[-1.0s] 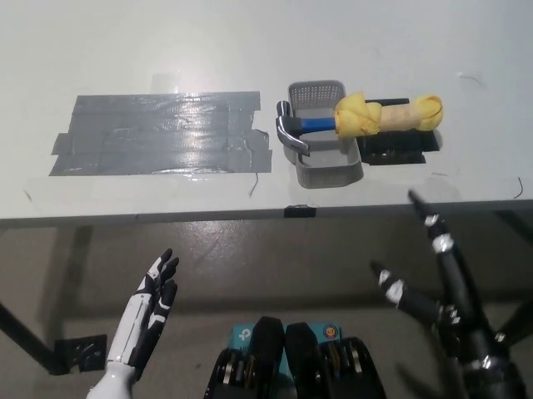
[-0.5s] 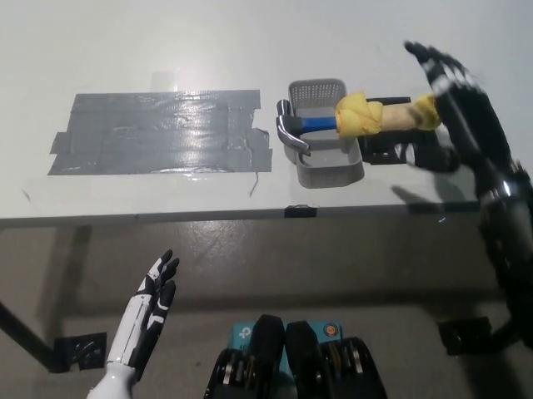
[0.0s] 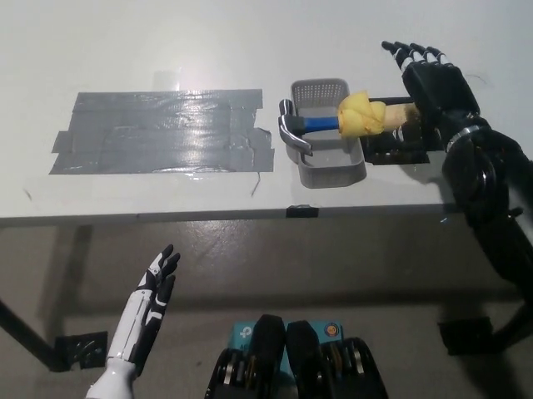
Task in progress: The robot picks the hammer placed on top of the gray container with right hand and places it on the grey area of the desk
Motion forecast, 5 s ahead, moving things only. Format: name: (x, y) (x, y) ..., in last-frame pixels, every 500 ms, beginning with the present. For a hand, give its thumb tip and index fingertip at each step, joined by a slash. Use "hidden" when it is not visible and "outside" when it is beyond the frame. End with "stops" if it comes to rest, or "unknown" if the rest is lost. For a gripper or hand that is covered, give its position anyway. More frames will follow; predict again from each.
hammer with yellow-wrapped handle: (360, 121) (360, 121) (354, 117) (353, 117) (353, 116) (352, 111) (366, 64) (310, 41) (199, 104) (175, 139) (206, 147)
left robot hand: (172, 276)/(172, 246) (172, 275)/(171, 244) (173, 268)/(172, 238) (173, 263)/(172, 232) (173, 259)/(172, 229) (174, 251)/(172, 221) (173, 248)/(172, 218) (176, 257)/(172, 219) (181, 259)/(178, 219) (185, 259)/(183, 219) (191, 260)/(186, 217)
right robot hand: (395, 133)/(383, 44) (391, 133)/(378, 46) (384, 129)/(370, 47) (380, 140)/(366, 73) (375, 133)/(365, 92) (371, 129)/(358, 89) (379, 100)/(390, 52) (335, 68)/(326, 15) (230, 119)/(205, 68) (204, 151)/(179, 103) (228, 168)/(217, 109)

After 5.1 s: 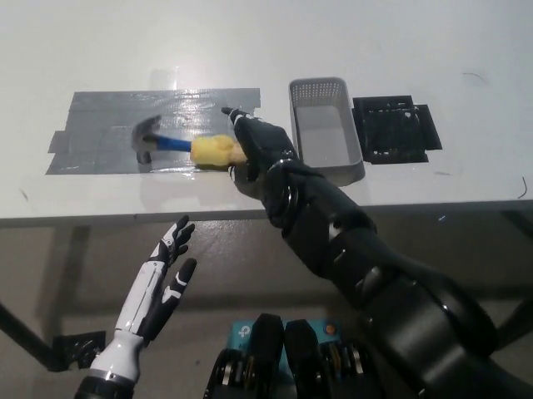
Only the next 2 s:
hammer with yellow-wrapped handle: (210, 148) (215, 137) stops
left robot hand: (192, 260)/(187, 217) (194, 258)/(188, 216) (193, 258)/(188, 216) (193, 260)/(188, 222) (191, 274)/(187, 239)
right robot hand: (231, 170)/(222, 110) (228, 173)/(228, 114) (199, 74)/(224, 8) (272, 73)/(311, 2) (366, 240)/(407, 158)

